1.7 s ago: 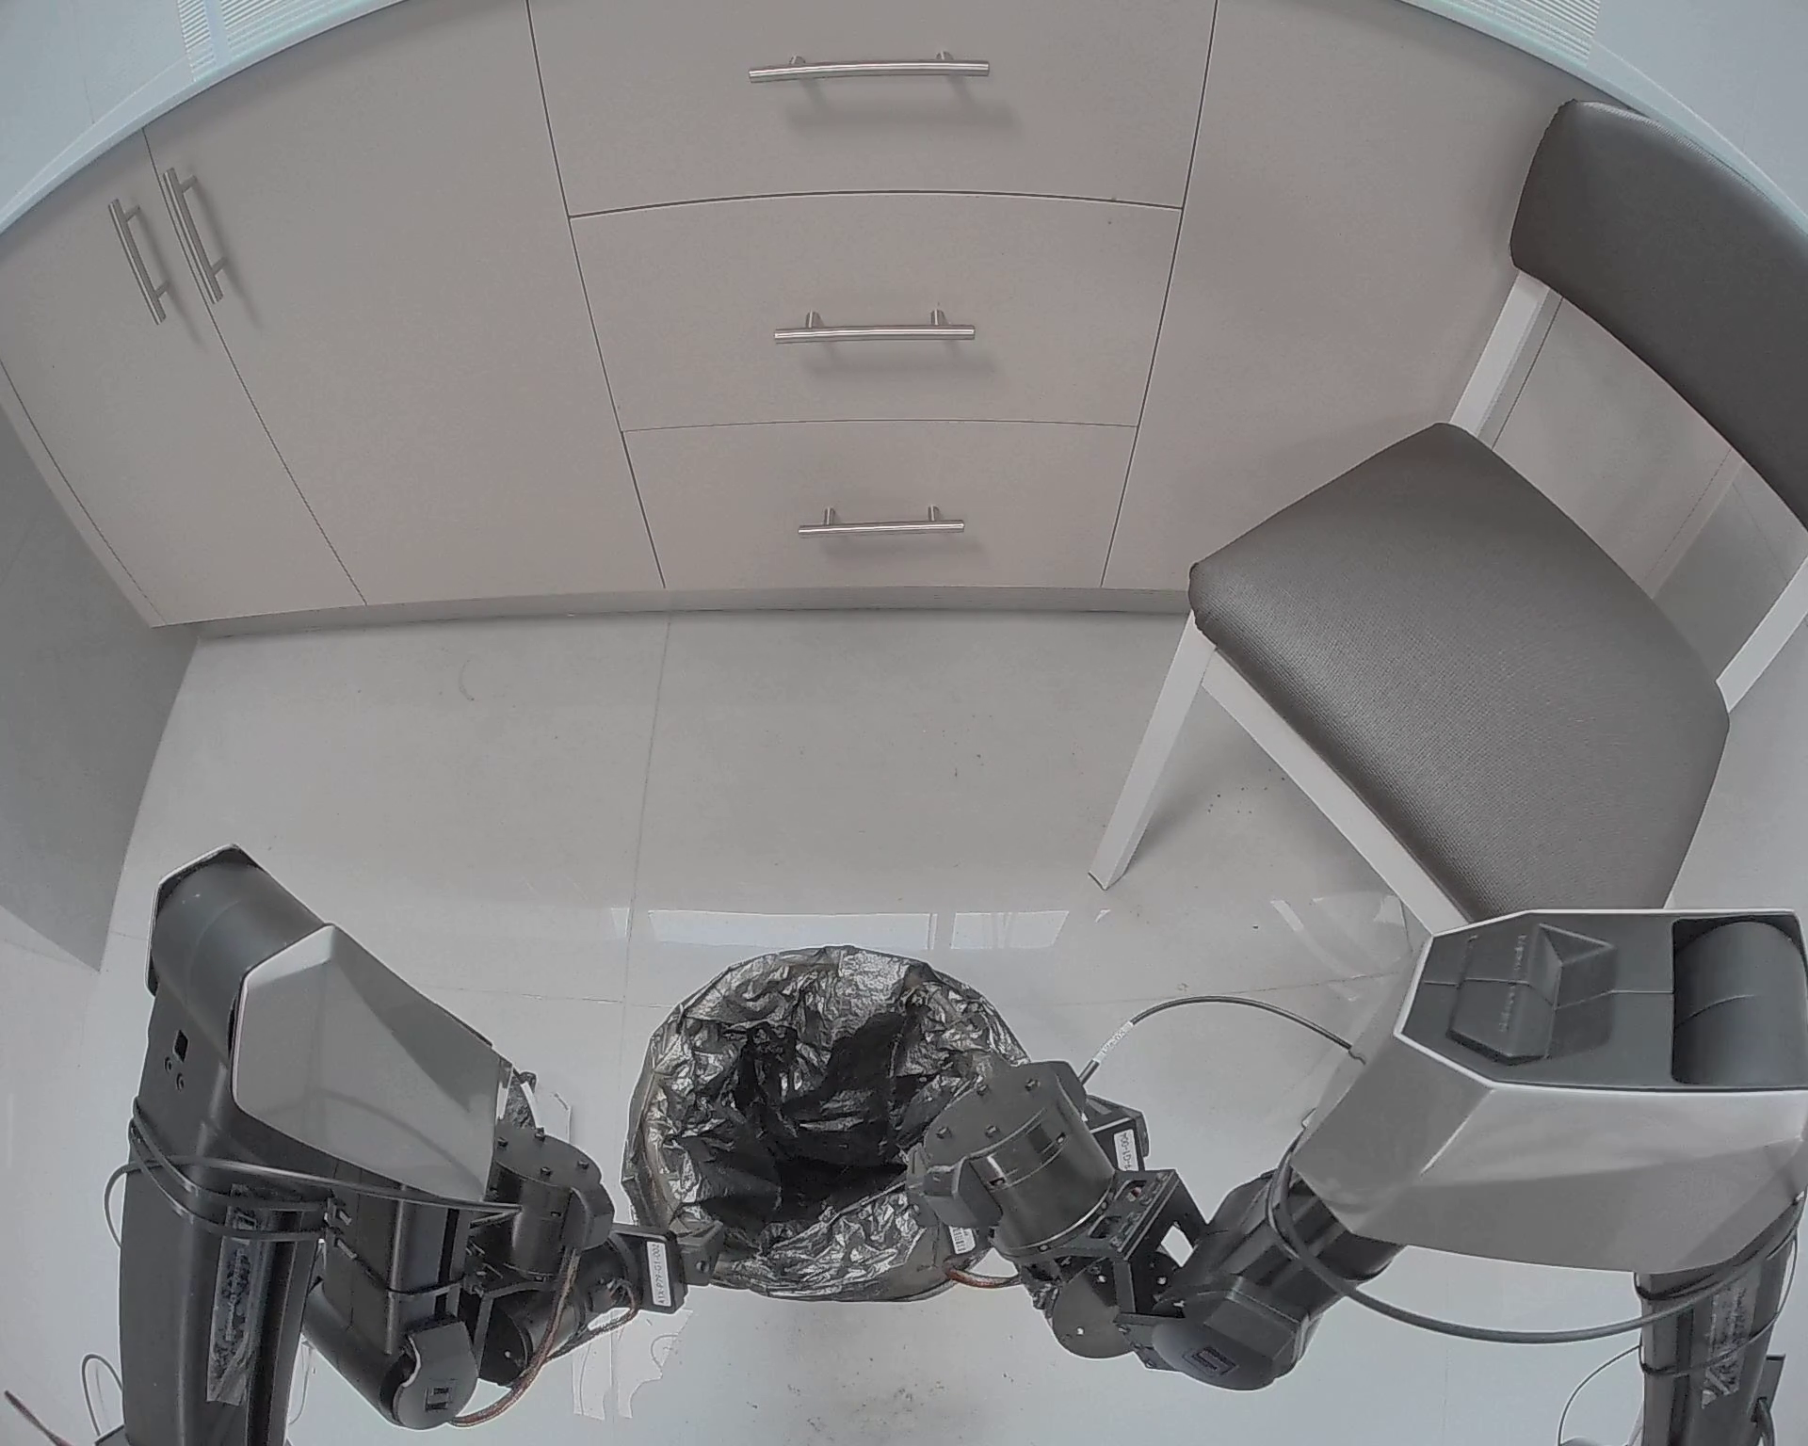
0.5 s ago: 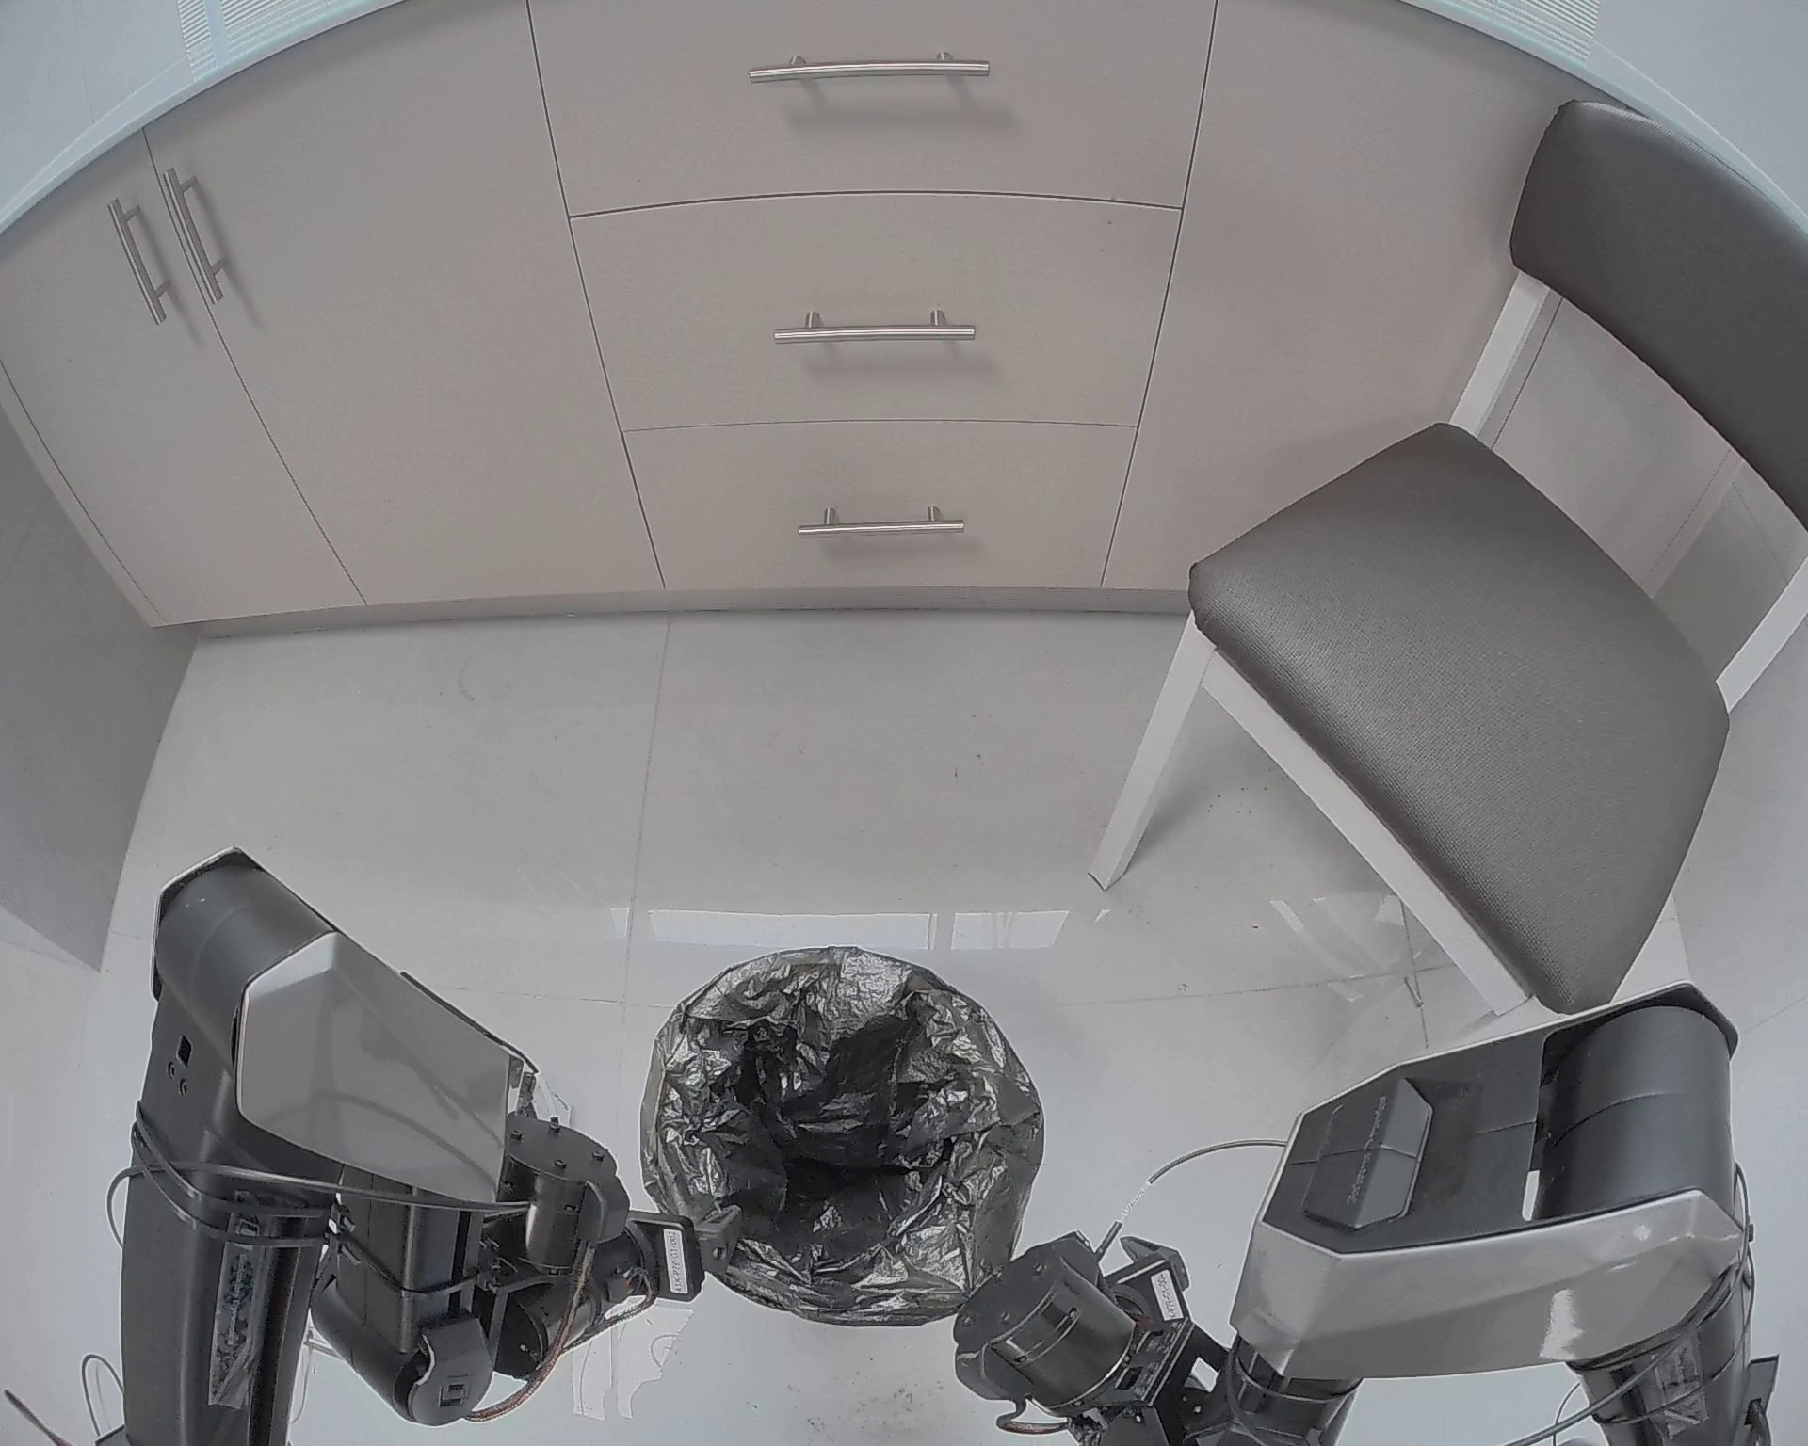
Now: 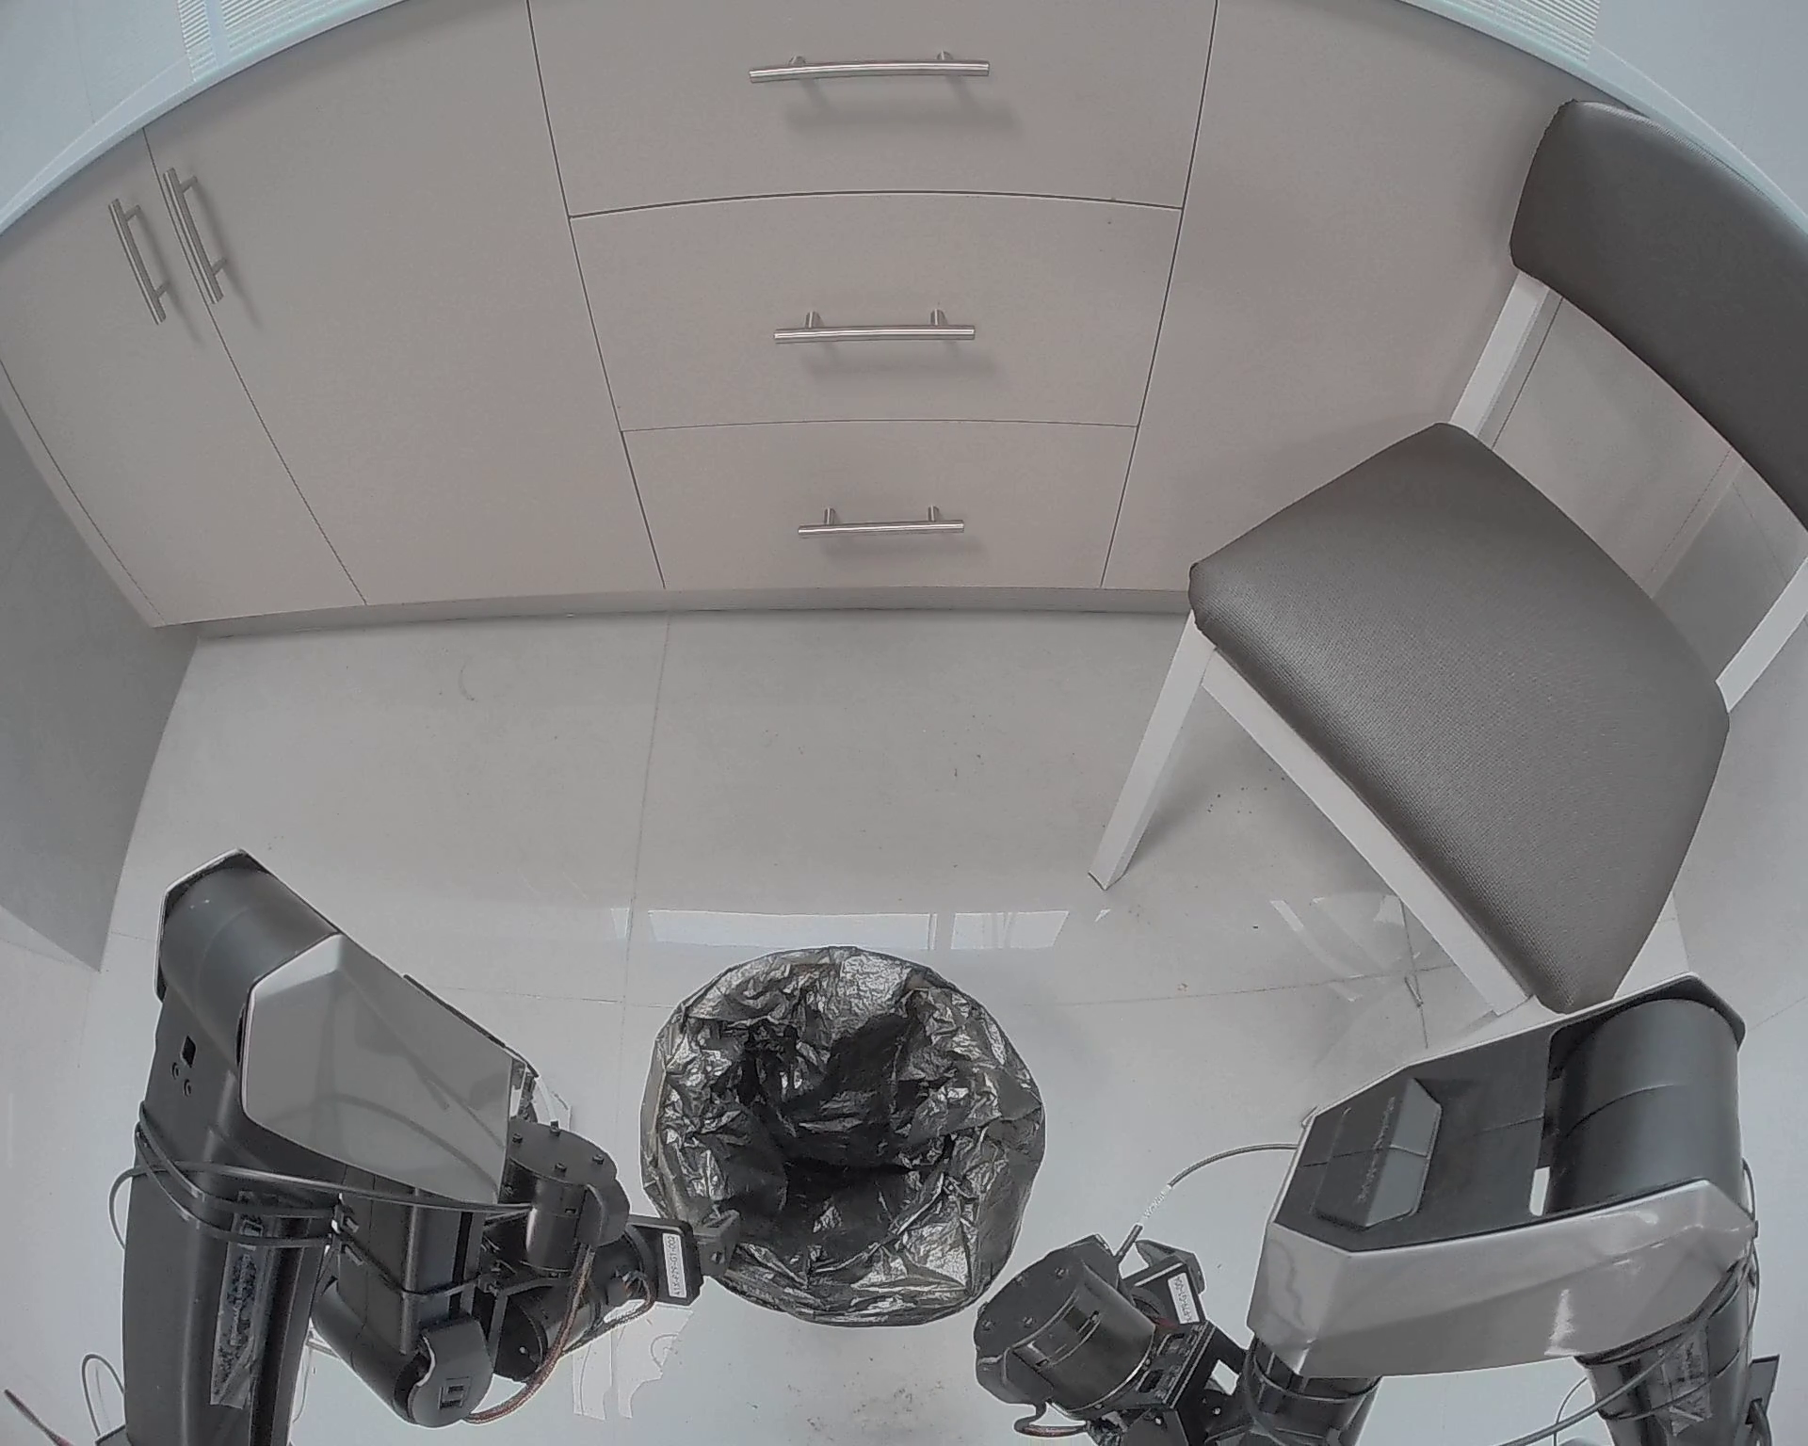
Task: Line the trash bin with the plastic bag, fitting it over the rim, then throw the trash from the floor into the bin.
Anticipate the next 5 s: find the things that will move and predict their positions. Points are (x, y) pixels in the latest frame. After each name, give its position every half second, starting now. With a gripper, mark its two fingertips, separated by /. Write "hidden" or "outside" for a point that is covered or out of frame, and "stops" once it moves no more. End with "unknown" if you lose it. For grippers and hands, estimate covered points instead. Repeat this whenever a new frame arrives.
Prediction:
robot's left gripper: (598, 1205)/(730, 1222) (597, 1208)/(730, 1224) (598, 1207)/(730, 1224) (598, 1207)/(731, 1224) (599, 1206)/(732, 1222) (599, 1206)/(731, 1222) (599, 1207)/(731, 1223) (594, 1205)/(726, 1219) (579, 1181)/(713, 1192) (663, 1153)/(798, 1173) (659, 1180)/(795, 1206)
robot's right gripper: (989, 1297)/(1132, 1238) (941, 1125)/(1097, 1064) (957, 1090)/(1098, 1036) (977, 1072)/(1118, 1023) (998, 1049)/(1138, 1003) (1018, 1045)/(1155, 1001) (1034, 1052)/(1168, 1011) (1032, 1019)/(1175, 981) (1085, 1008)/(1249, 969) (1088, 1022)/(1253, 980) (1087, 1026)/(1253, 984)

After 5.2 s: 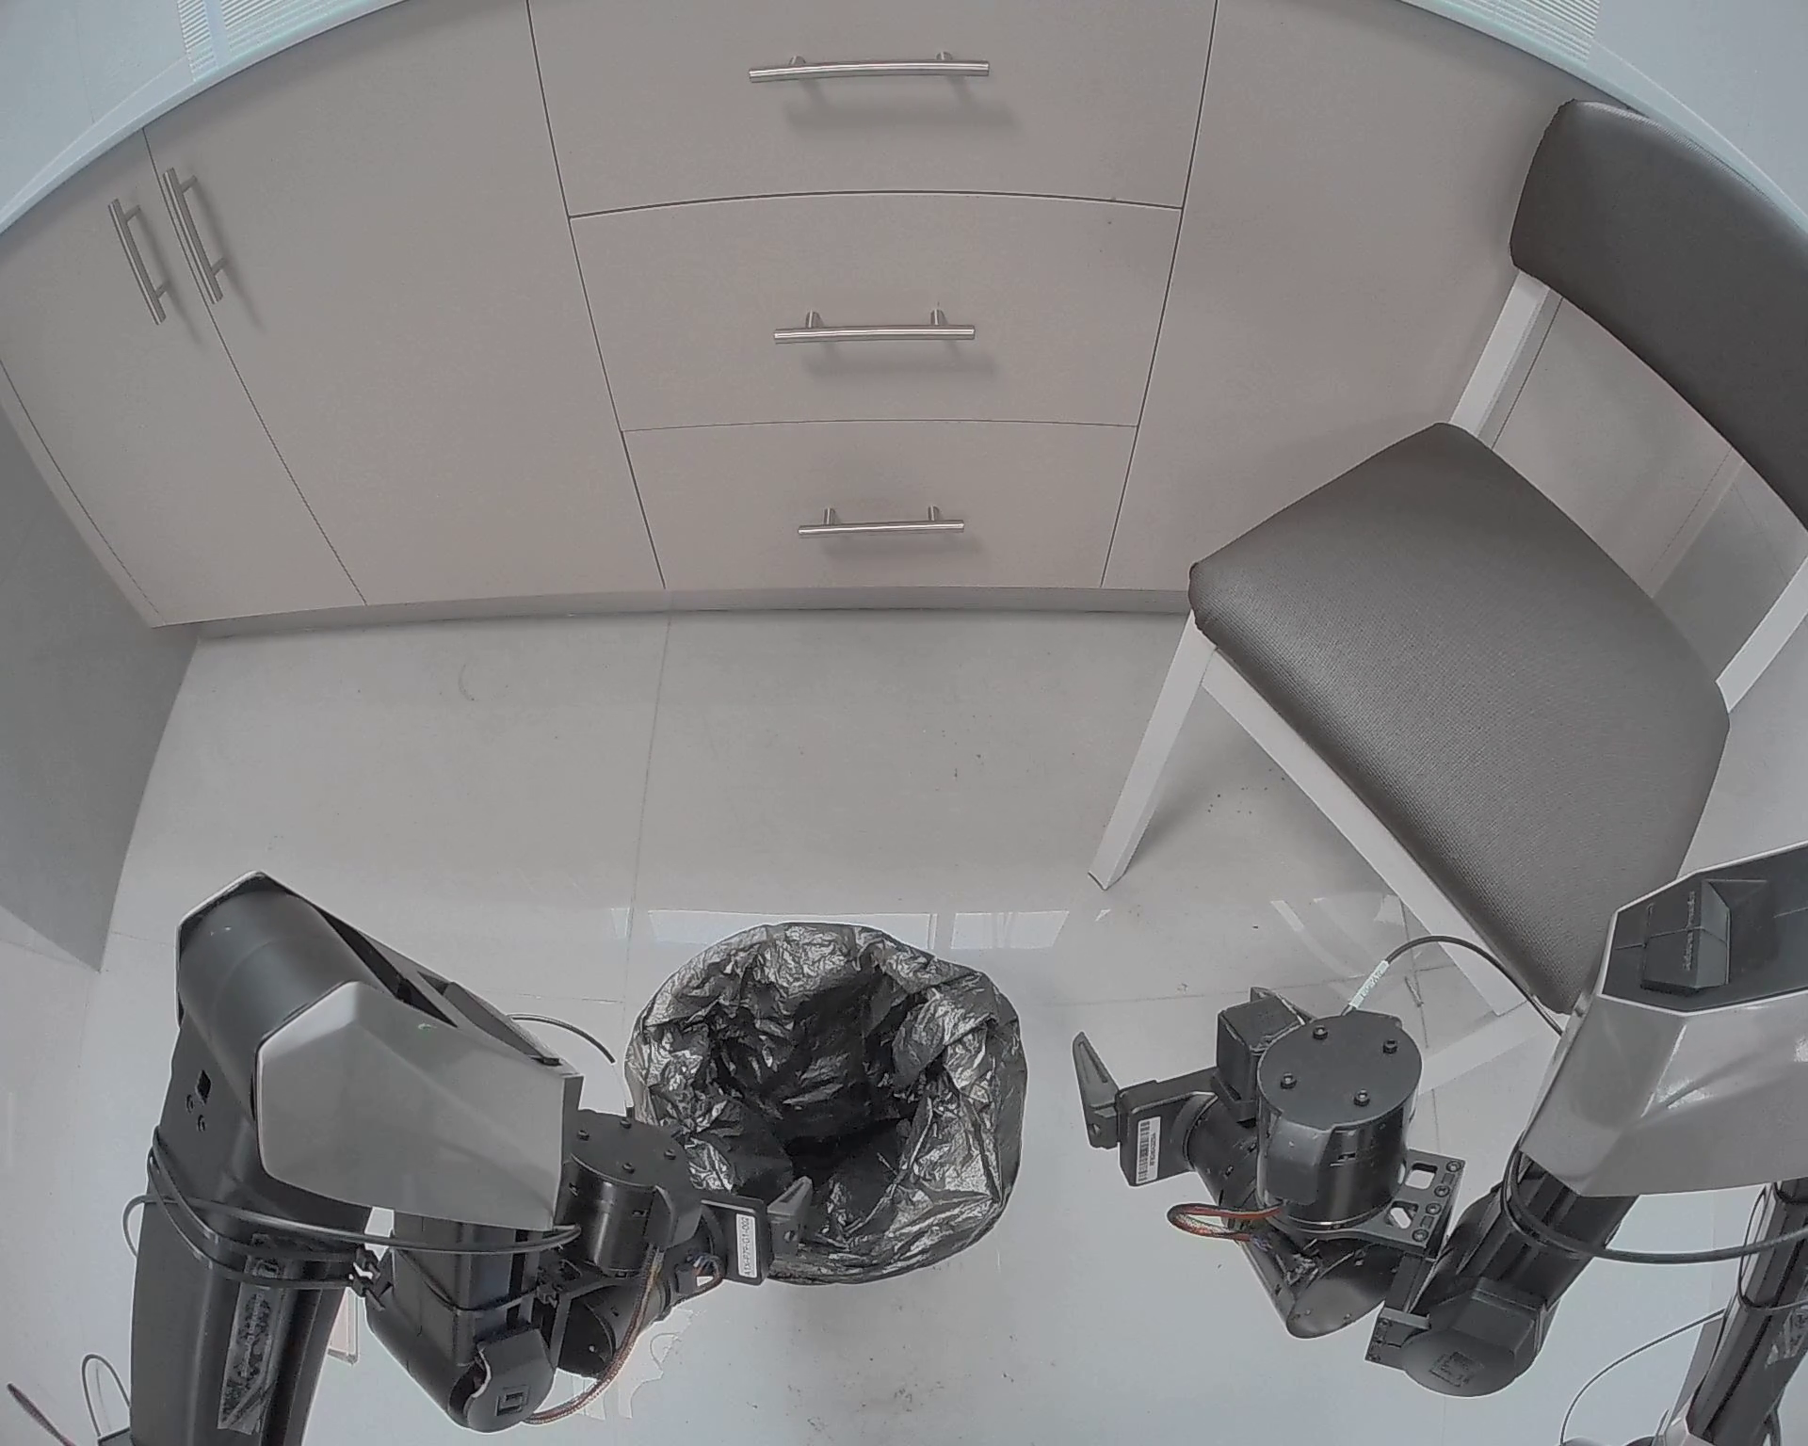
robot's left gripper: (663, 1164)/(801, 1189) (721, 1161)/(863, 1193) (781, 1170)/(913, 1235) (796, 1175)/(918, 1256) (838, 1214)/(958, 1301) (834, 1259)/(951, 1344) (847, 1283)/(963, 1368) (840, 1278)/(961, 1358) (772, 1164)/(912, 1237) (657, 1091)/(792, 1147) (612, 1067)/(740, 1113)

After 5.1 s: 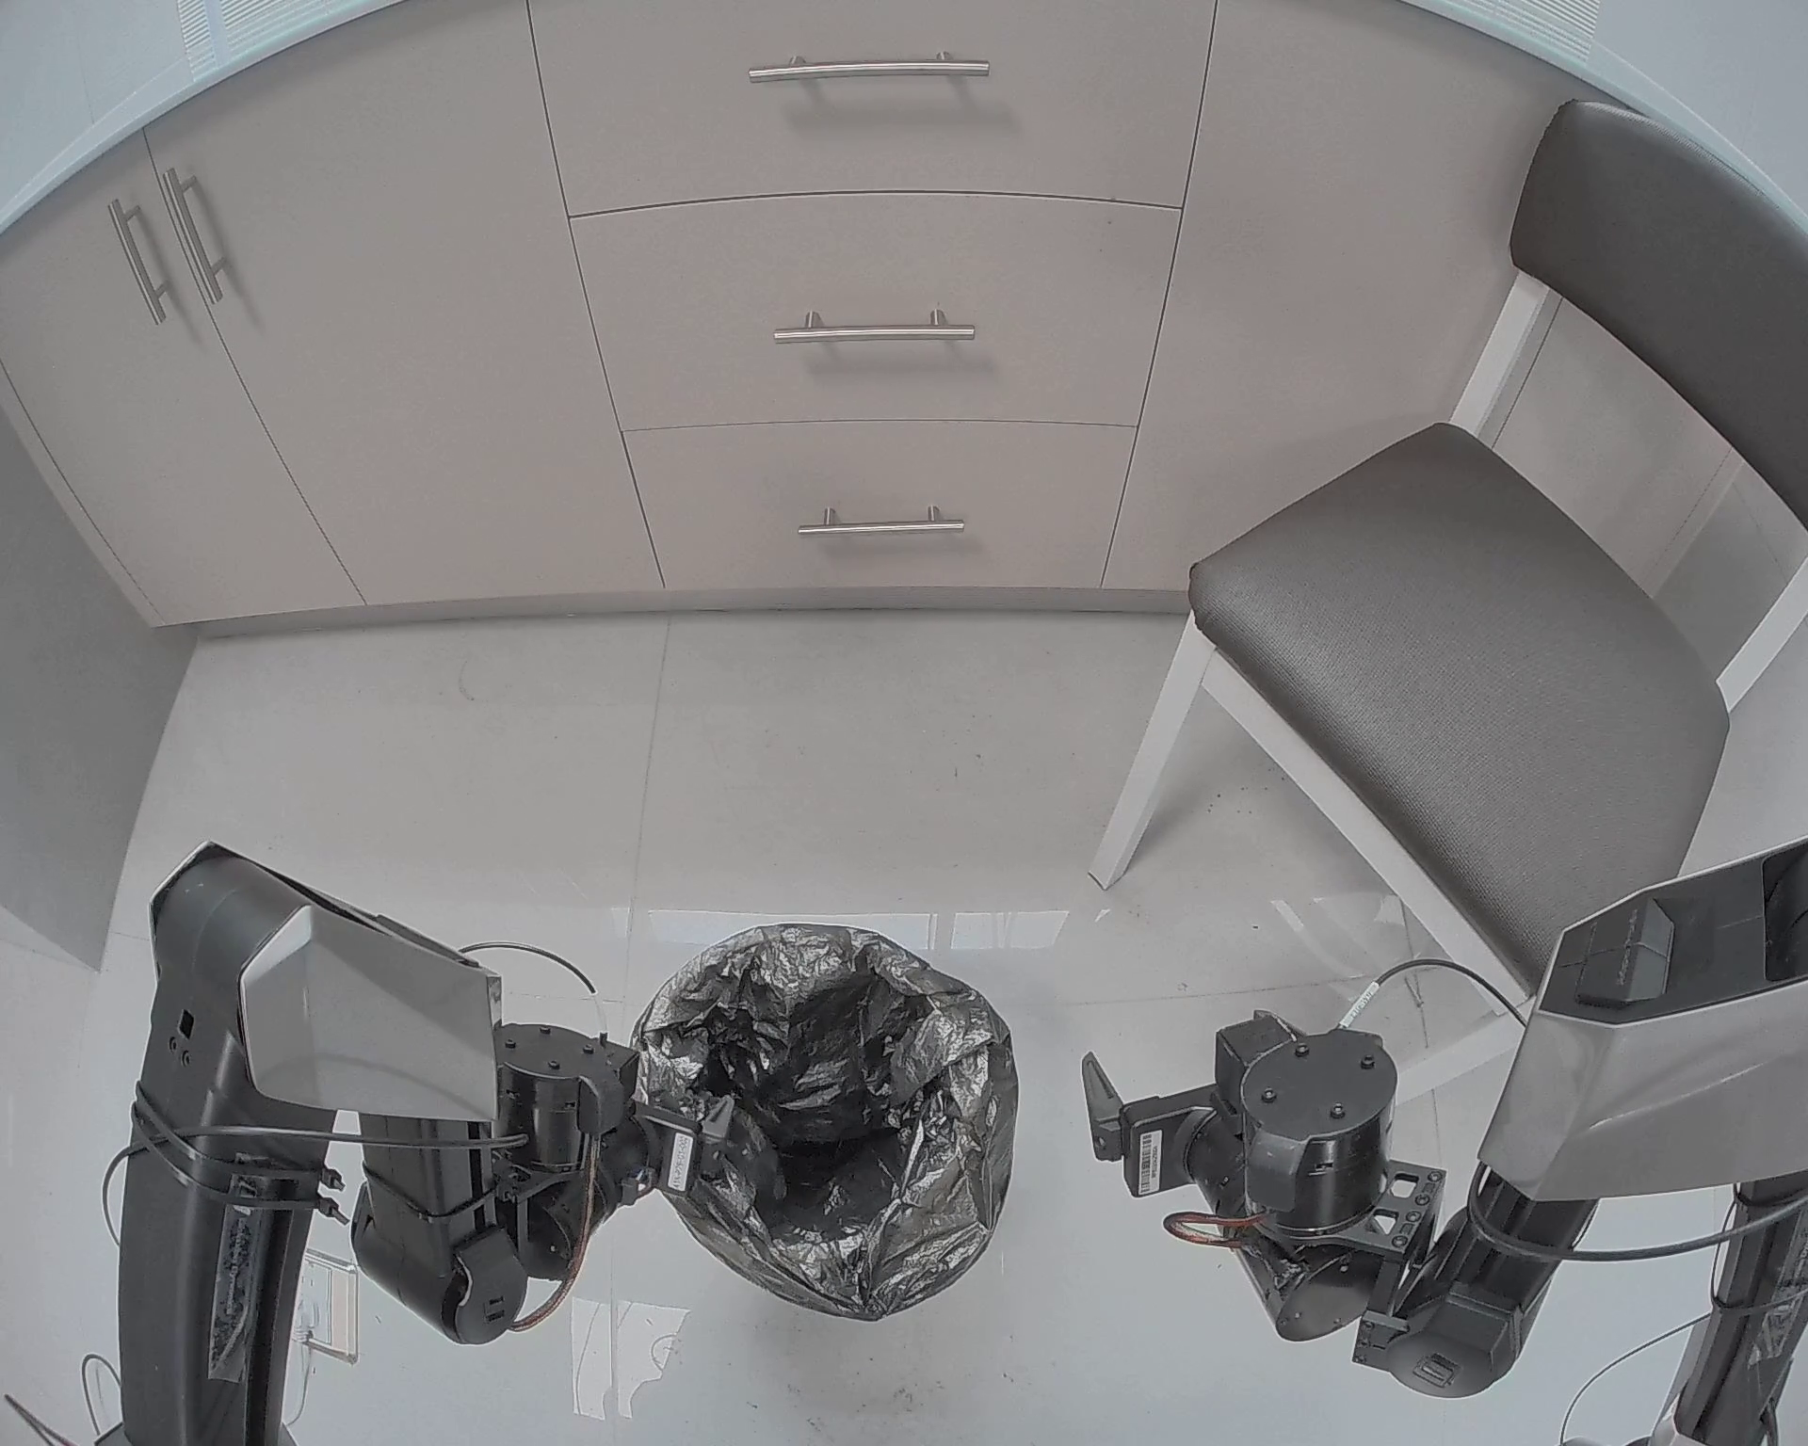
robot's left gripper: (596, 1062)/(724, 1105) (578, 1052)/(708, 1089) (483, 922)/(618, 936) (408, 791)/(523, 794) (364, 695)/(463, 701) (391, 956)/(473, 894) (440, 1174)/(508, 1112) (444, 1120)/(503, 1043) (451, 1118)/(504, 1037) (476, 1146)/(527, 1068) (487, 1164)/(538, 1087)

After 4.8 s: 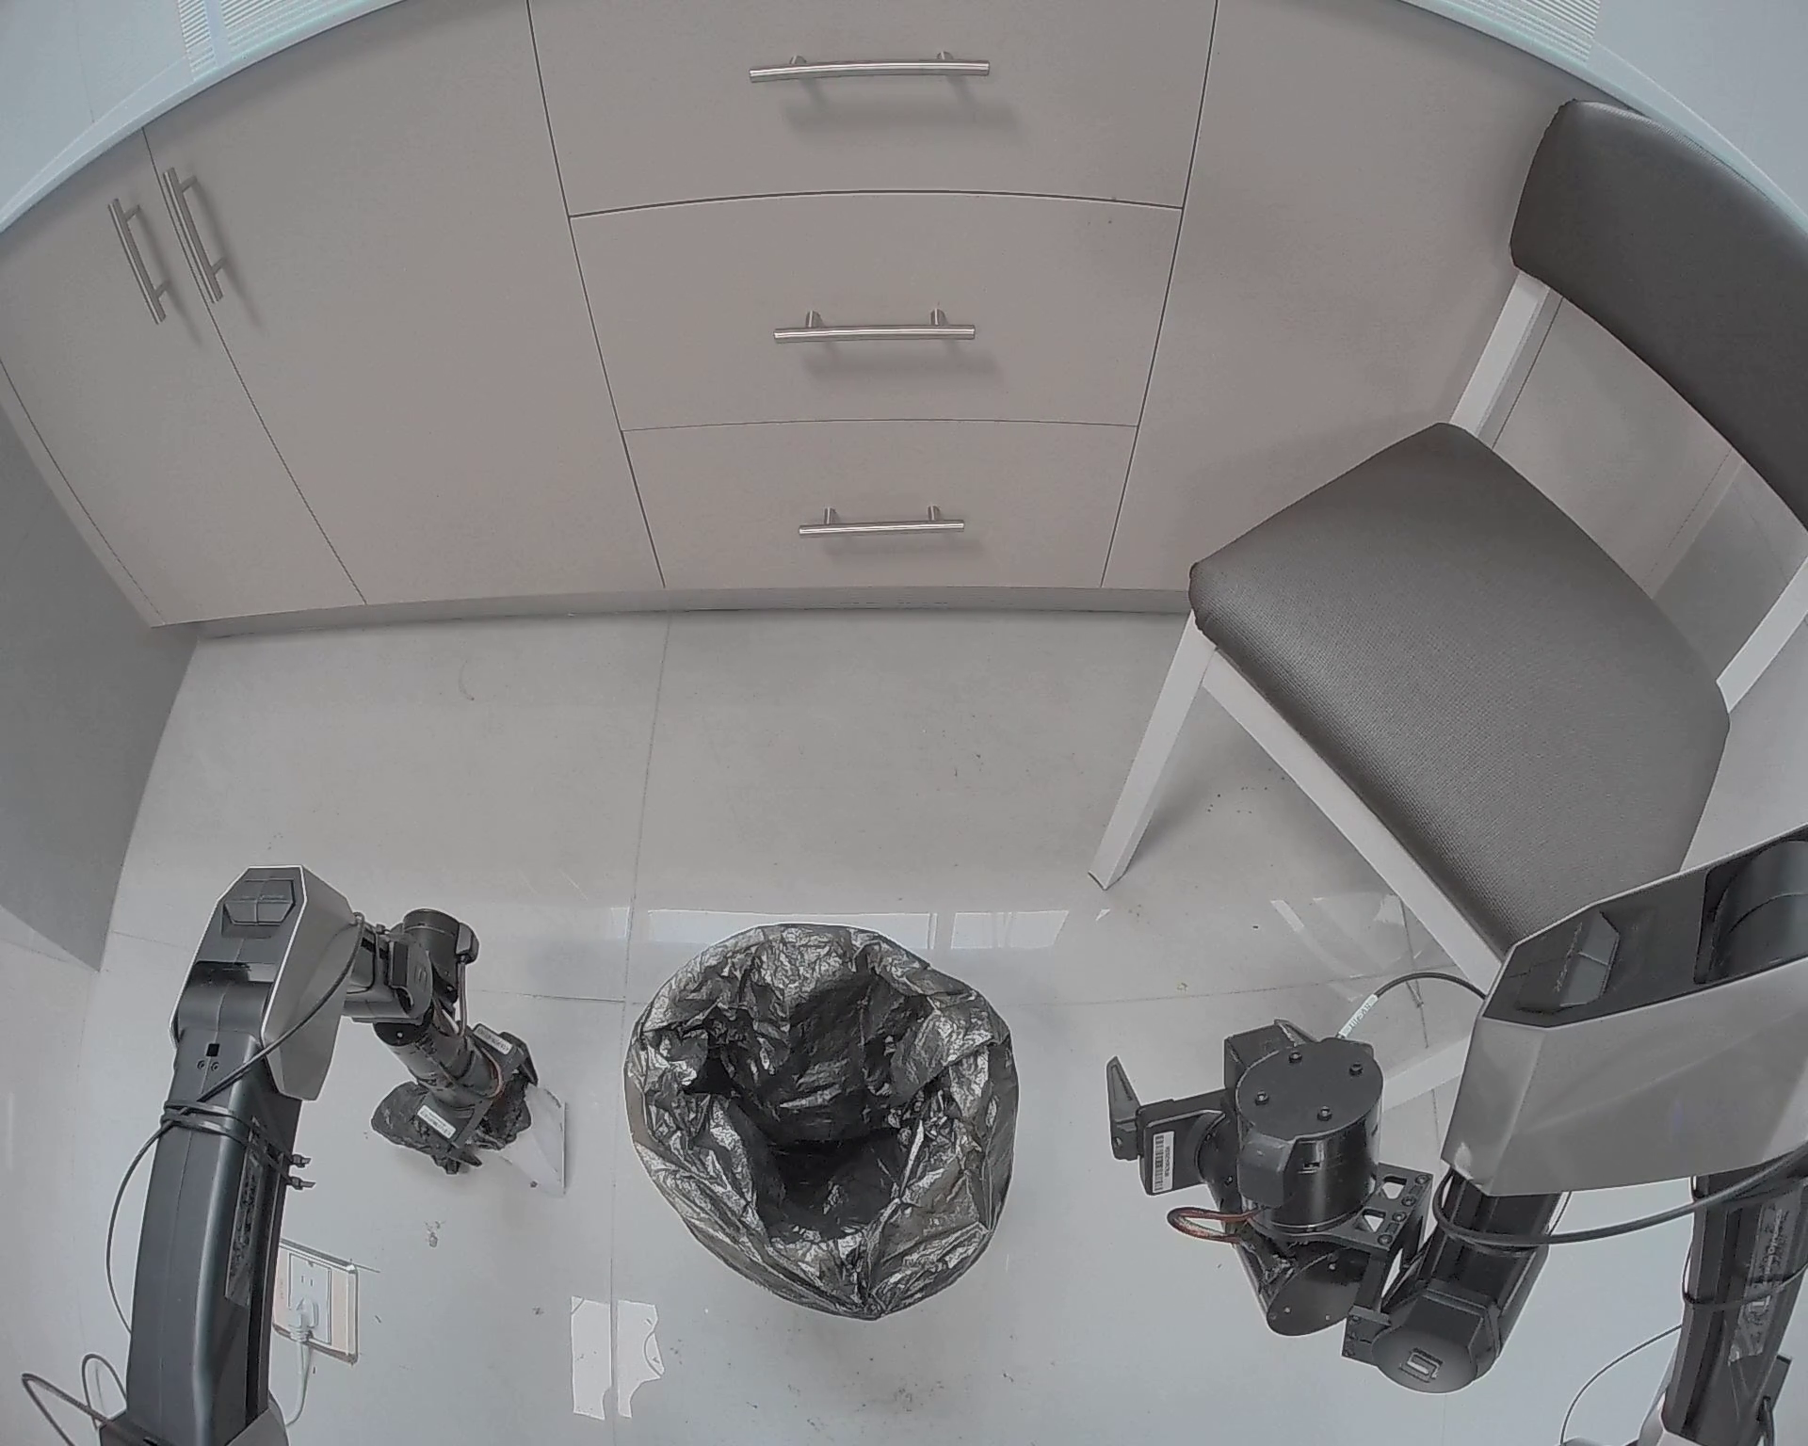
crumpled black plastic wad: (449, 1118) (444, 1116) (441, 1096) (485, 967) (592, 892) (726, 885) (799, 1002) (820, 1050) (827, 1083) stops
white paper tissue: (534, 1135) (525, 1144) (525, 1133) (558, 985) (665, 923) (805, 941) (873, 1058) (887, 1106) (874, 1142) stops
robot's left gripper: (481, 1158)/(532, 1082) (503, 1139)/(520, 1115) (505, 1112)/(509, 1105) (519, 994)/(523, 986) (645, 864)/(652, 854) (785, 932)/(795, 922) (851, 1042)/(863, 1033) (855, 1092)/(867, 1084) (789, 1140)/(932, 1046) (810, 1134)/(908, 1070) (848, 1152)/(854, 1149)
robot's right gripper: (1120, 1052)/(1275, 1017) (1120, 1057)/(1274, 1022) (1120, 1057)/(1274, 1022) (1120, 1056)/(1274, 1020) (1122, 1041)/(1280, 1002) (1124, 1030)/(1283, 992) (1123, 1027)/(1283, 989) (1123, 1026)/(1283, 988) stops

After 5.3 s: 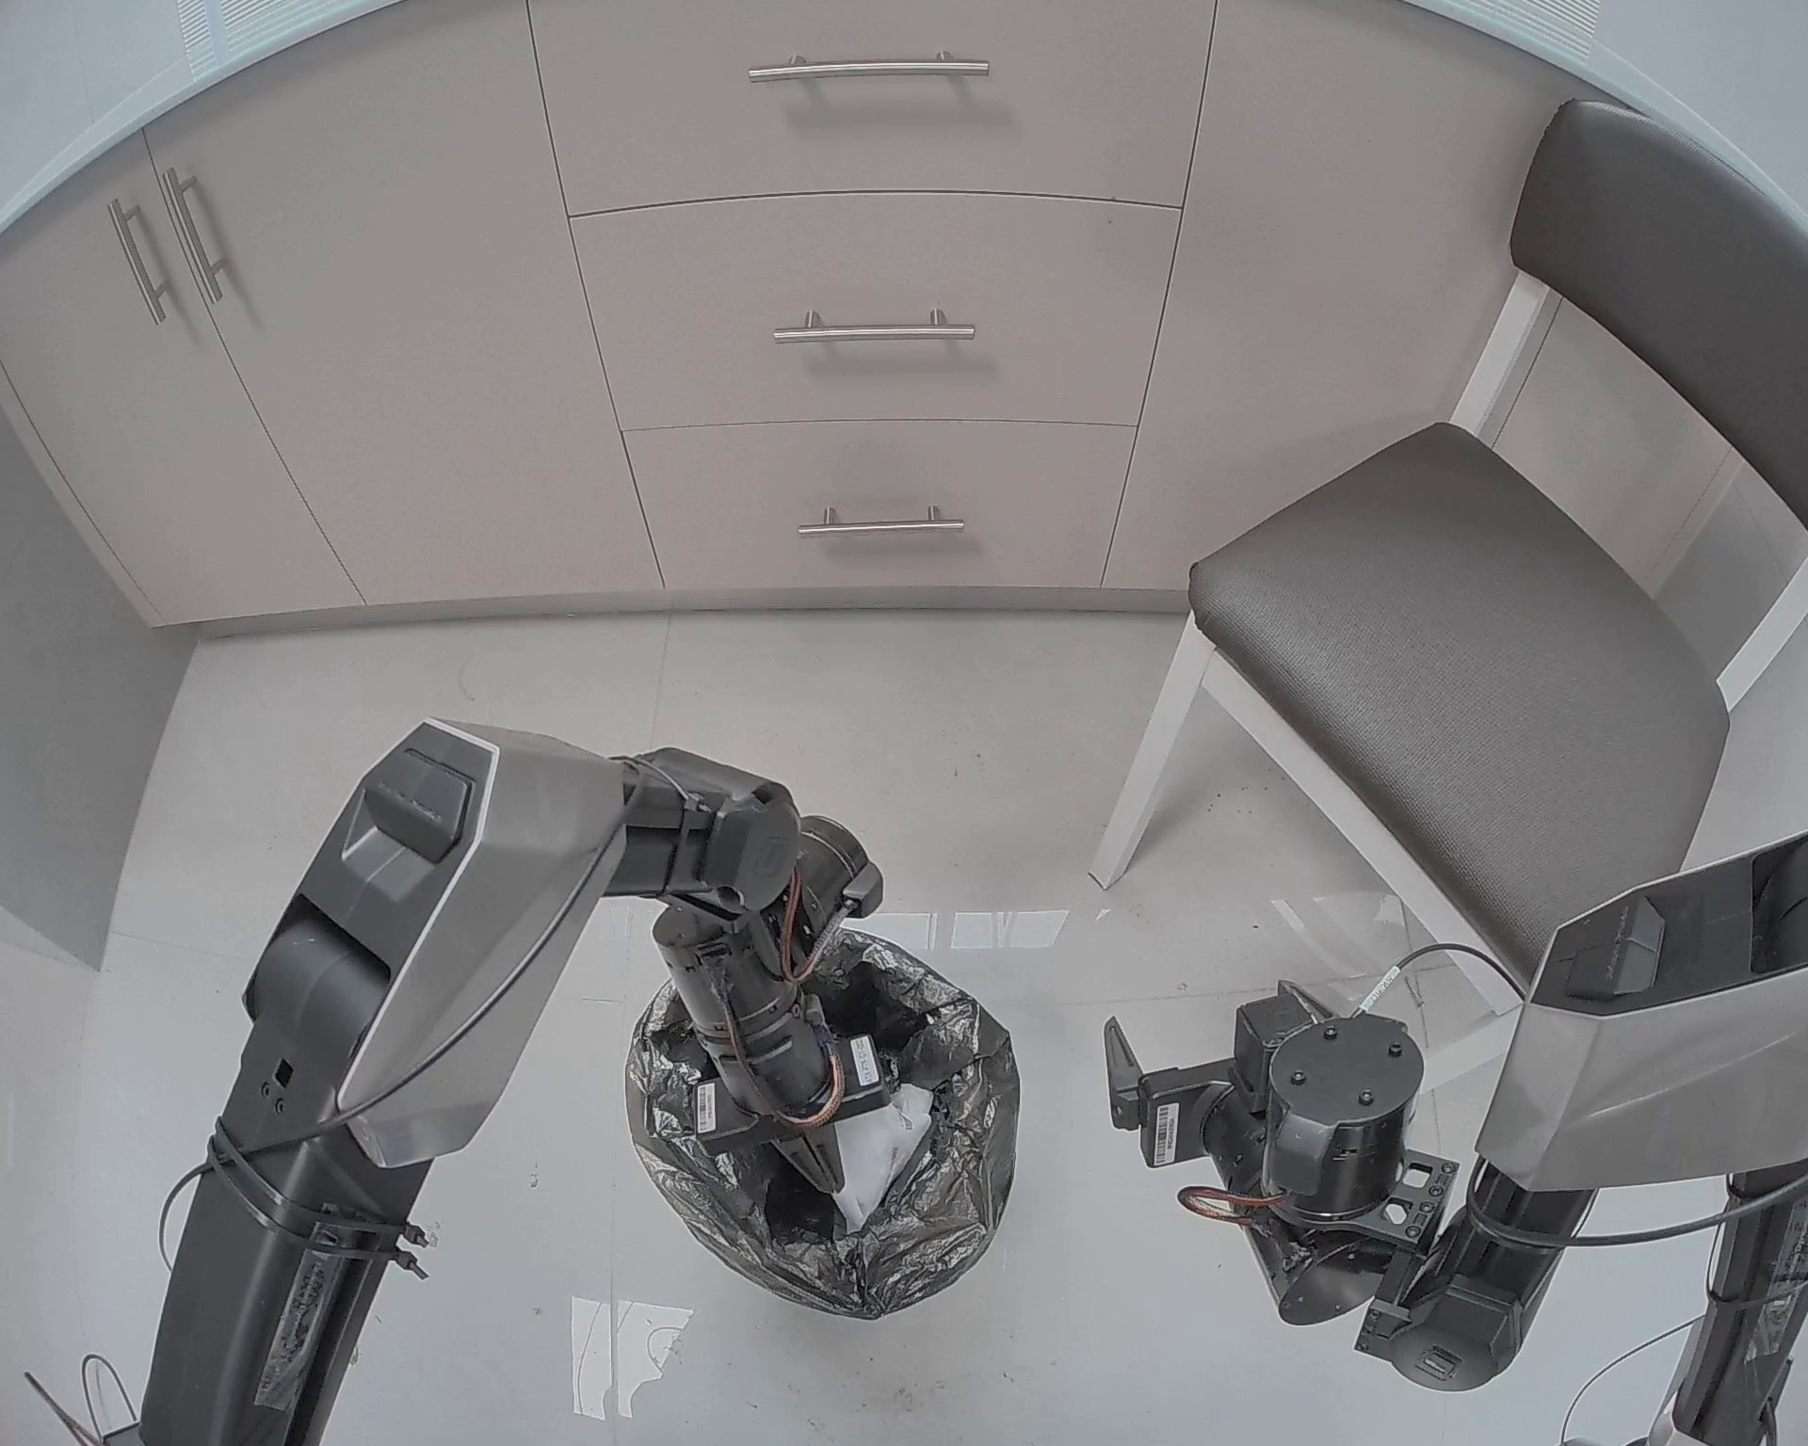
robot's left gripper: (833, 1185)/(839, 1183) (855, 1155)/(860, 1153) (852, 1167)/(858, 1166) (837, 1201)/(842, 1201) (826, 1171)/(831, 1170) (824, 1109)/(829, 1109) (833, 1104)/(839, 1104) (832, 1078)/(837, 1077) (835, 1043)/(840, 1042) (834, 1087)/(839, 1086) (827, 1151)/(832, 1151)

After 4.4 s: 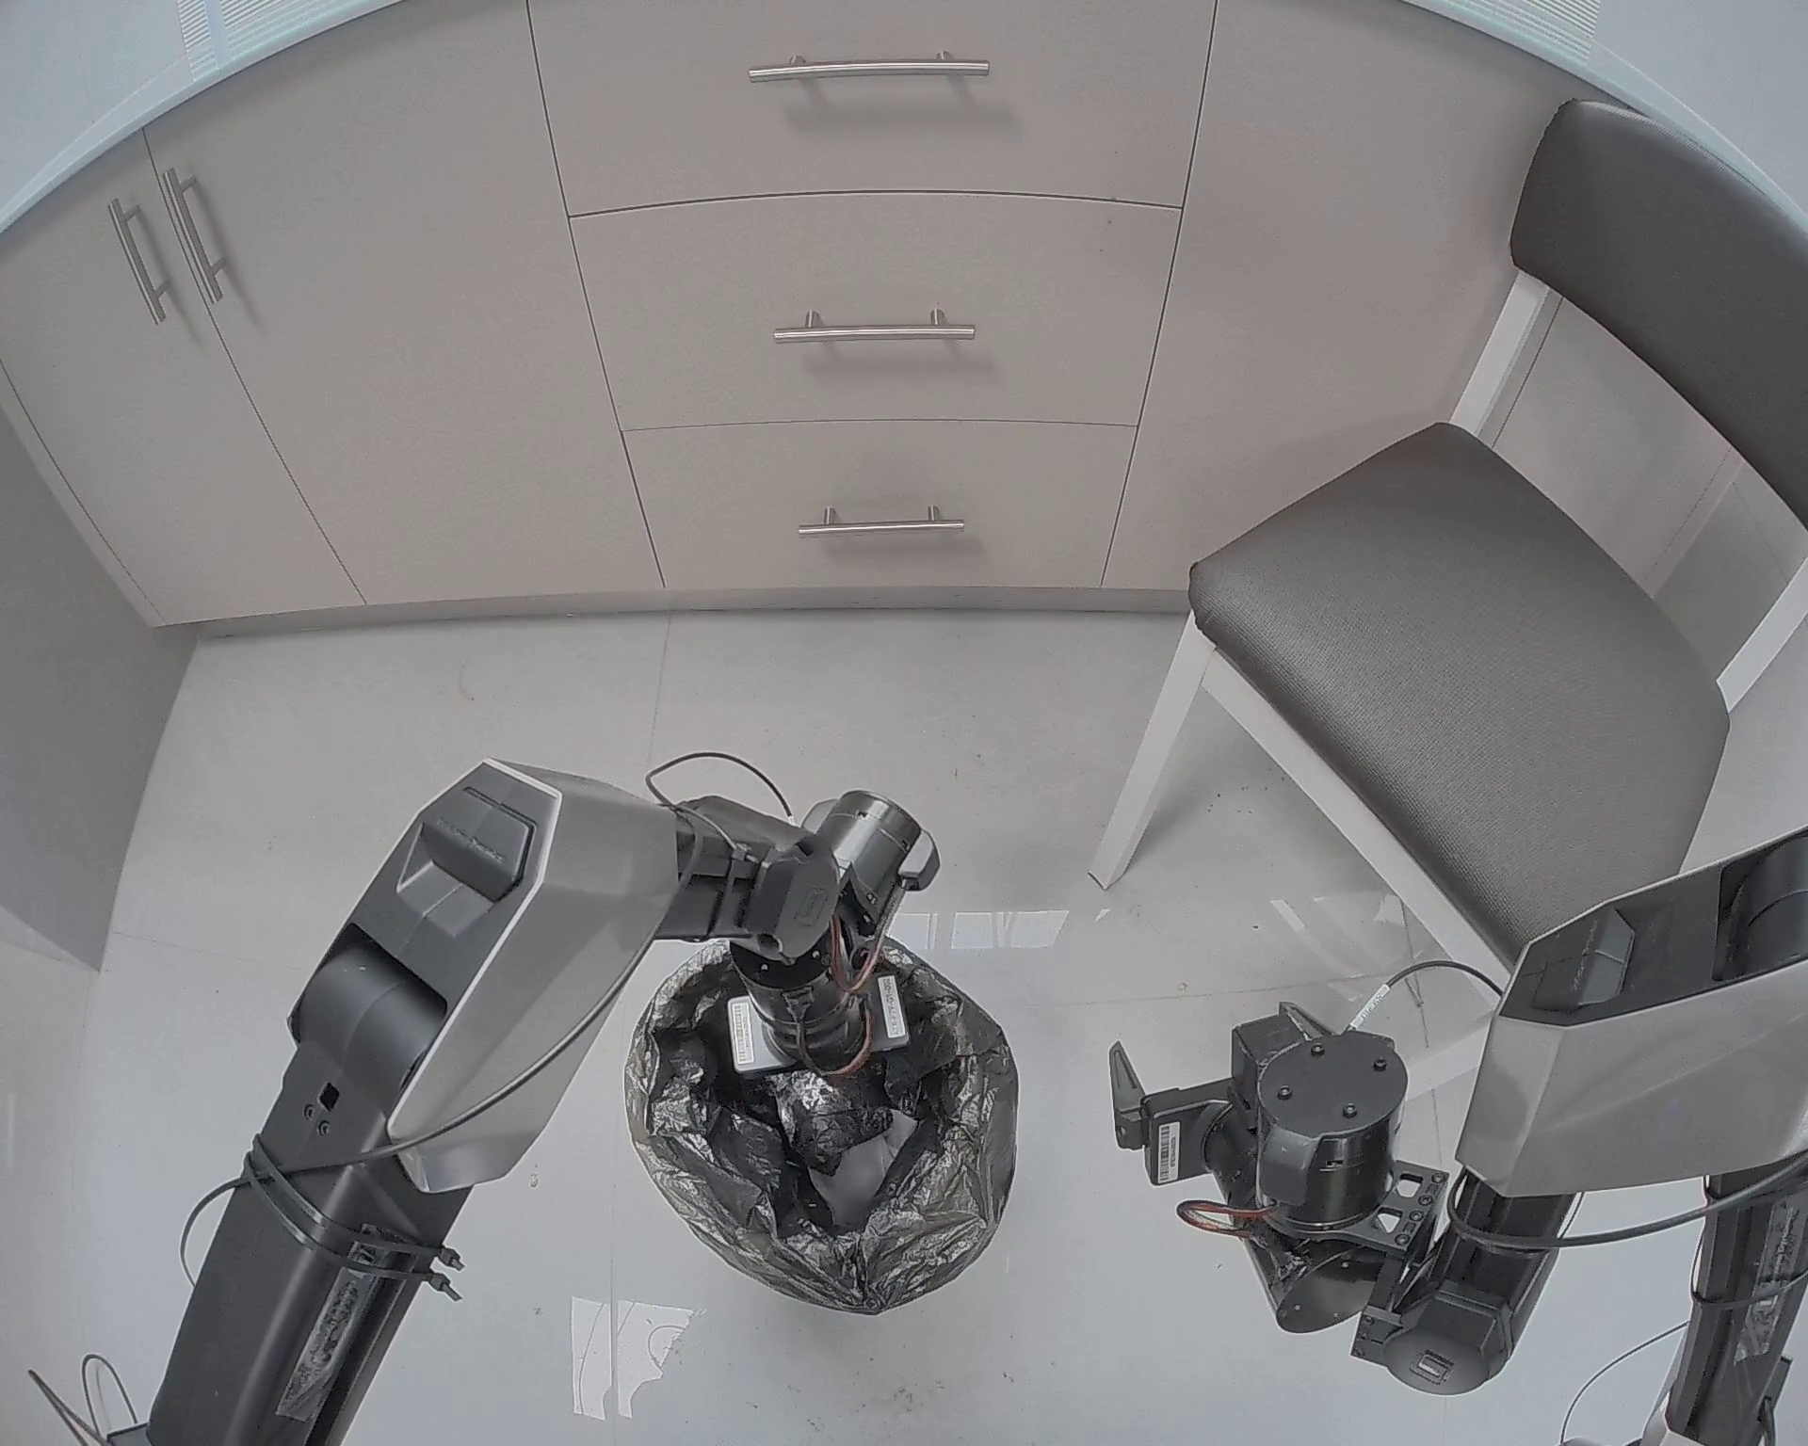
robot's left gripper: (834, 1067)/(840, 1066) (828, 1144)/(833, 1144) (822, 1147)/(827, 1147) (829, 1029)/(835, 1030) (808, 938)/(815, 939) (608, 932)/(617, 934) (119, 843)/(125, 848) outside outside outside (136, 1242)/(141, 1245)
robot's right gripper: (1124, 1036)/(1281, 1000) (1125, 1037)/(1282, 1001) (1126, 1038)/(1283, 1001) (1115, 1046)/(1274, 1006) (1142, 942)/(1320, 893) (1475, 607)/(1644, 611) (1806, 645)/outside outside outside outside (1771, 1147)/outside

